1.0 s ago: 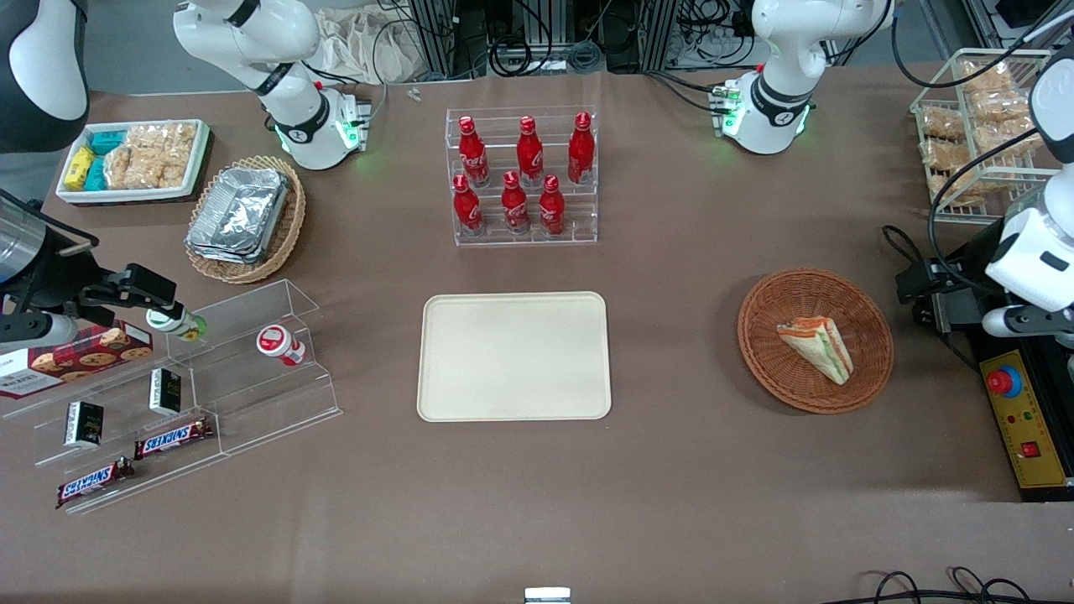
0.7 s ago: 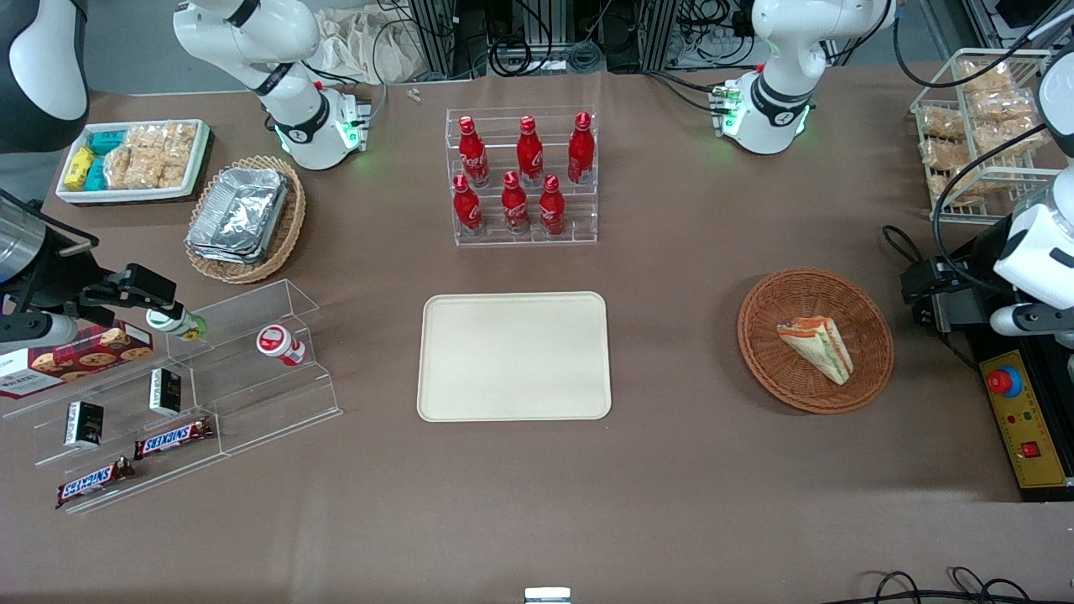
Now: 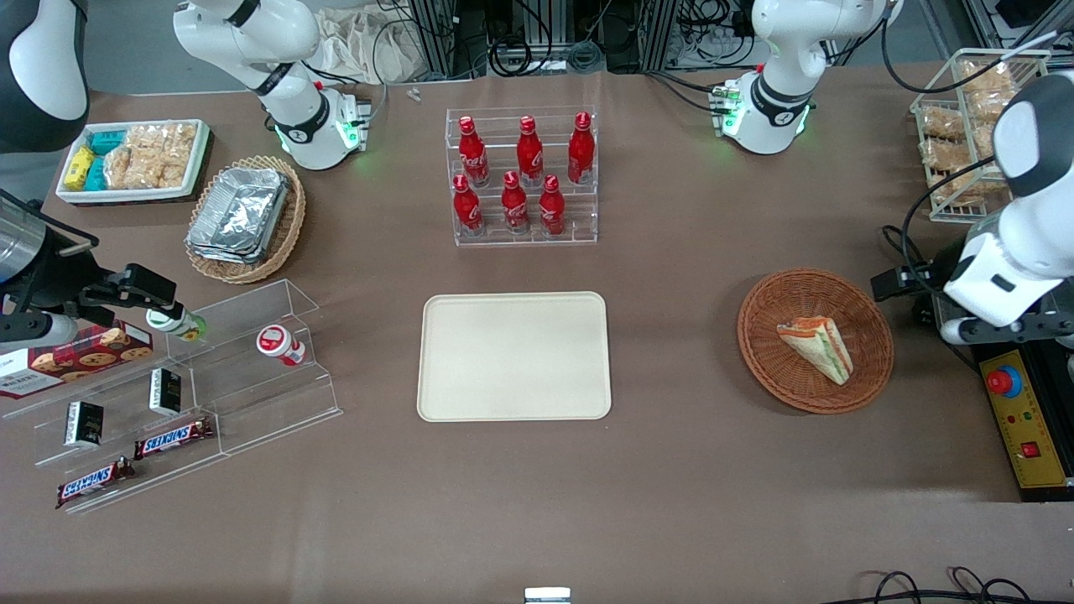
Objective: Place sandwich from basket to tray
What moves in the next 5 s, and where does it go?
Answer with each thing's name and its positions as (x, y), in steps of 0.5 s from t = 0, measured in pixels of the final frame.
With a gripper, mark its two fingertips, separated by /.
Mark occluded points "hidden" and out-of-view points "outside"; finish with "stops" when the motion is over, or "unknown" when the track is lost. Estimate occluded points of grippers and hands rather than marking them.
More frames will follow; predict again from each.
wrapped triangular sandwich: (817, 347) (817, 347) (817, 347) (817, 347) (817, 347) (820, 347) (862, 306) (839, 286) (766, 301) (685, 322) (603, 344)
gripper: (877, 297)/(938, 292) (849, 320)/(901, 308) (832, 336)/(876, 317) (816, 348)/(853, 324) (806, 356)/(840, 330) (814, 353)/(829, 338) (860, 315)/(868, 307) (854, 283)/(861, 278) (741, 285)/(752, 283) (635, 291)/(647, 292) (580, 325)/(589, 326)

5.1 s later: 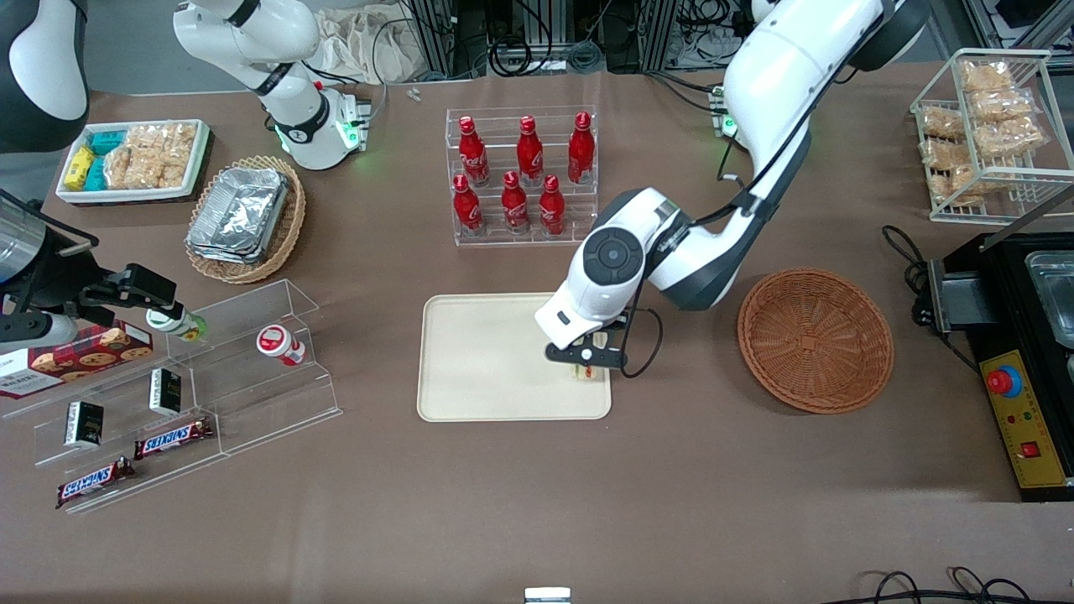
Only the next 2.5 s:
gripper: (576, 330)/(586, 331) (576, 340)/(593, 341) (578, 339)/(624, 339) (687, 307)/(746, 313) (853, 270)/(925, 274) (885, 270)/(958, 269)

